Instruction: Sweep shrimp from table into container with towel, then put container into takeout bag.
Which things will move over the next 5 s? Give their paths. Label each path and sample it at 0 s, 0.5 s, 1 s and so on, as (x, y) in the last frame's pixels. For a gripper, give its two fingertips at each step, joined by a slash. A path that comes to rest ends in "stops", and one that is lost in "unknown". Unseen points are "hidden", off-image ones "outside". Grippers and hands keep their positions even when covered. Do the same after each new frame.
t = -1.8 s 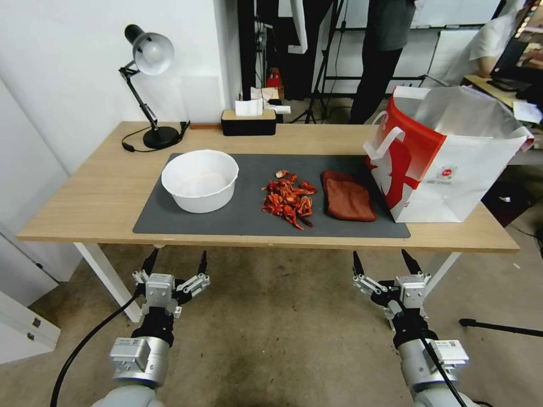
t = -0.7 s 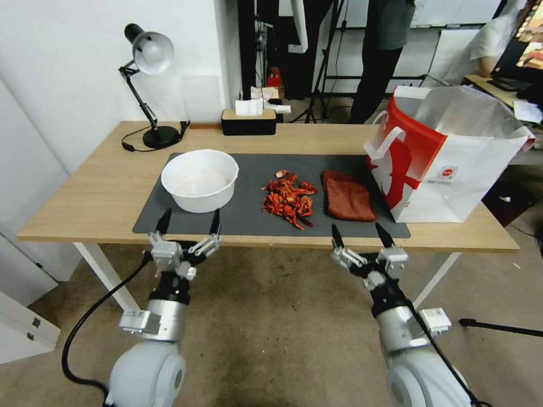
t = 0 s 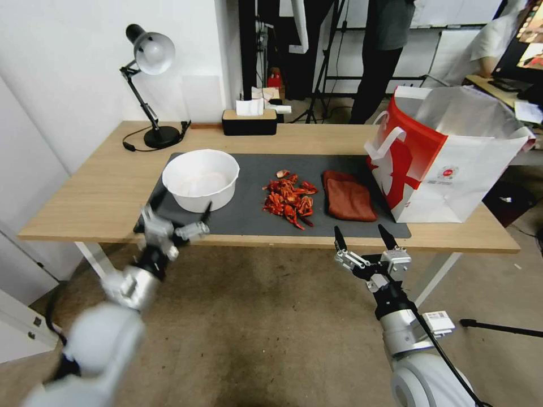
white plastic bowl: (200, 181) (200, 181) (200, 181) (200, 181) (201, 180) (207, 176) (236, 191) (238, 250) (221, 297) (230, 296) (247, 287)
robot's left gripper: (168, 193)/(210, 206) (193, 159)/(215, 195) (201, 174)/(195, 210) (197, 177)/(183, 209) (192, 190)/(182, 207) (189, 200)/(187, 202) (208, 205)/(208, 205) (201, 242)/(201, 242) (178, 303)/(177, 303) (195, 304)/(195, 304) (223, 289)/(223, 289)
robot's right gripper: (380, 226)/(338, 228) (383, 229)/(340, 231) (392, 233)/(347, 235) (393, 235)/(347, 237) (396, 238)/(350, 239) (389, 237)/(345, 241) (390, 237)/(346, 241) (391, 238)/(346, 242) (388, 239)/(341, 243) (397, 229)/(348, 232) (388, 222)/(347, 224)

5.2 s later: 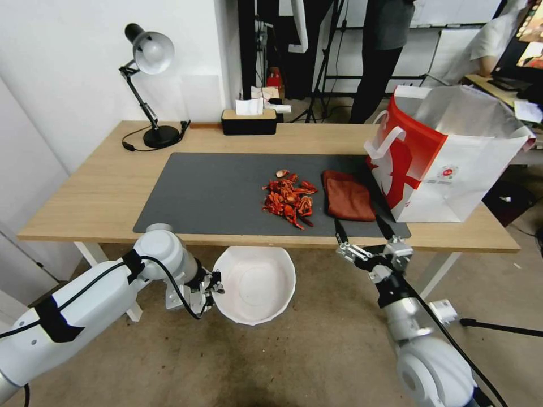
white plastic bowl: (254, 284) (249, 285) (246, 283) (246, 286) (243, 287) (245, 287) (248, 286) (261, 282) (273, 279) (284, 276) (280, 270)
reddish-brown towel: (348, 196) (348, 196) (348, 196) (348, 196) (346, 193) (344, 179) (341, 167) (333, 170) (325, 172) (318, 176) (321, 181)
robot's left gripper: (222, 290)/(222, 290) (218, 290)/(217, 290) (215, 288)/(215, 288) (214, 291)/(214, 291) (211, 295)/(211, 295) (211, 294)/(210, 294) (218, 294)/(218, 294) (235, 290)/(235, 290) (245, 282)/(245, 282) (251, 277)/(251, 277) (247, 273)/(247, 273)
robot's right gripper: (377, 216)/(337, 220) (374, 193)/(338, 195) (369, 193)/(335, 192) (364, 198)/(331, 195) (357, 200)/(335, 197) (348, 199)/(345, 198) (349, 164)/(346, 165) (349, 167)/(346, 168) (329, 172)/(327, 173) (327, 181)/(325, 182) (330, 189)/(328, 190)

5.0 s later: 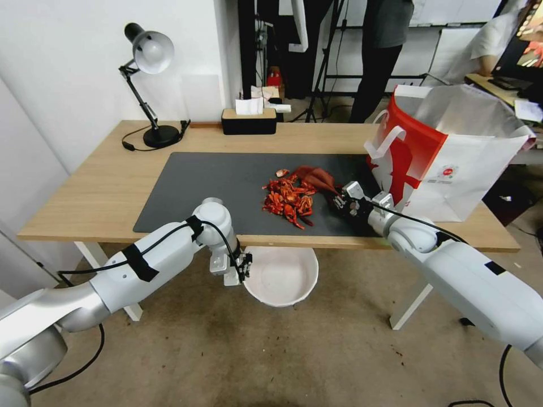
white plastic bowl: (280, 270) (283, 270) (283, 272) (283, 269) (282, 269) (281, 269) (280, 269) (280, 269) (277, 269) (274, 270) (268, 272)
reddish-brown towel: (321, 181) (318, 187) (316, 190) (314, 196) (311, 204) (308, 212) (305, 219) (302, 225) (297, 233) (296, 228) (324, 167)
pile of red shrimp: (288, 198) (288, 198) (287, 199) (284, 202) (281, 206) (279, 209) (276, 213) (272, 216) (270, 220) (269, 226) (268, 226)
robot's left gripper: (247, 273)/(247, 273) (249, 274)/(249, 274) (248, 275)/(248, 275) (249, 272)/(248, 272) (249, 272)/(249, 272) (248, 272)/(248, 272) (246, 272)/(246, 272) (247, 271)/(246, 271) (244, 271)/(244, 271) (241, 273)/(240, 273) (236, 276)/(236, 276)
robot's right gripper: (330, 189)/(328, 190) (326, 195)/(324, 196) (323, 200)/(321, 202) (320, 209)/(318, 211) (316, 216)/(314, 218) (312, 222)/(310, 224) (311, 230)/(309, 232) (307, 237)/(305, 239) (306, 243)/(304, 245) (310, 236)/(308, 238) (334, 175)/(332, 177)

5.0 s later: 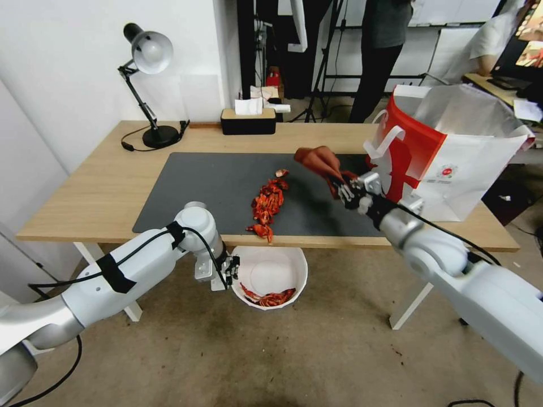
white plastic bowl: (268, 272) (265, 271) (262, 271) (262, 270) (265, 268) (263, 268) (259, 267) (256, 267) (254, 267) stops
reddish-brown towel: (324, 167) (308, 167) (292, 166) (277, 176) (271, 186) (269, 196) (268, 201) (266, 205) (265, 209) (264, 214) (263, 219)
pile of red shrimp: (268, 226) (268, 226) (267, 226) (267, 229) (266, 232) (264, 238) (263, 241) (261, 246) (258, 251) (255, 256) (252, 261)
robot's left gripper: (236, 276)/(236, 276) (235, 275)/(235, 275) (230, 276)/(230, 276) (230, 274)/(230, 274) (233, 272)/(233, 272) (231, 270)/(231, 270) (228, 269)/(228, 269) (222, 270)/(221, 270) stops
robot's right gripper: (334, 175)/(332, 177) (318, 160)/(315, 161) (298, 169)/(296, 170) (288, 185)/(287, 187) (285, 196)/(284, 198) (285, 204)/(284, 206) (285, 210)/(285, 212) (284, 213)/(283, 215) (283, 215)/(282, 217) (282, 221)/(281, 224) (280, 227)/(279, 229)

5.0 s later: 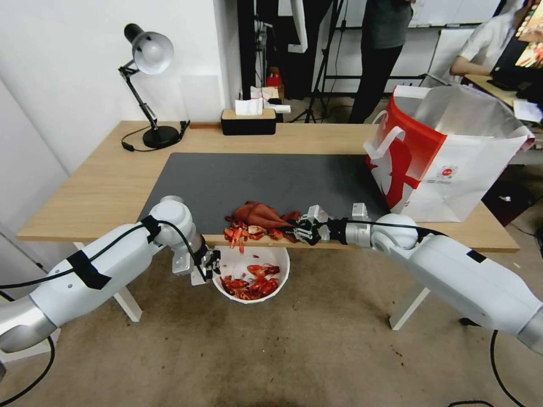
white plastic bowl: (250, 267) (248, 266) (249, 266) (248, 265) (247, 265) (245, 266) (242, 267) (237, 268) (234, 268) stops
reddish-brown towel: (263, 219) (262, 221) (260, 226) (258, 231) (257, 233) (257, 212) (258, 175) (244, 182) (227, 209) (252, 204) (288, 190)
pile of red shrimp: (252, 261) (249, 265) (249, 273) (246, 278) (246, 279) (244, 280) (241, 280) (236, 281) (234, 282) stops
robot's left gripper: (218, 271)/(218, 271) (215, 270)/(215, 270) (216, 270)/(216, 270) (215, 270)/(215, 270) (214, 269)/(214, 269) (214, 270)/(214, 270) (209, 272)/(209, 272) (204, 273)/(204, 273) stops
robot's right gripper: (280, 227)/(279, 229) (281, 230)/(280, 232) (277, 234)/(277, 236) (275, 240)/(275, 242) (274, 241)/(273, 243) (266, 221)/(265, 224) (271, 175)/(270, 176) (255, 189)/(254, 190) (239, 212)/(238, 215) (246, 237)/(245, 240) (259, 191)/(258, 193)

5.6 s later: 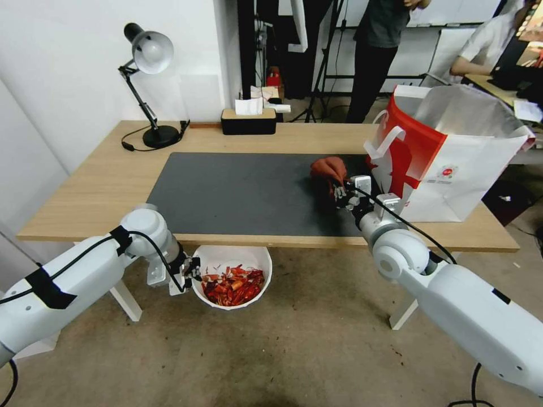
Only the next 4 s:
white plastic bowl: (232, 272) (230, 276) (229, 281) (230, 287) (231, 294) (233, 298) (240, 247) (268, 181) (322, 130)
reddish-brown towel: (332, 174) (334, 186) (336, 198) stops
pile of red shrimp: (232, 286) (231, 290) (230, 294) (231, 302) (232, 310) (236, 315) (246, 266) (275, 199) (321, 149)
robot's left gripper: (200, 278)/(199, 278) (197, 281)/(197, 281) (197, 285)/(196, 285) (198, 287)/(198, 288) (198, 298)/(198, 298) (195, 304)/(195, 304) (203, 265)/(203, 265) (244, 198)/(244, 198) (300, 155)/(300, 155)
robot's right gripper: (338, 179)/(335, 179) (353, 185)/(331, 187) (383, 172)/(345, 174) (416, 245)/(372, 240) (399, 266)/(357, 264) (393, 271)/(352, 270) (388, 281)/(346, 282) (391, 282)/(347, 282) (389, 285)/(346, 285)

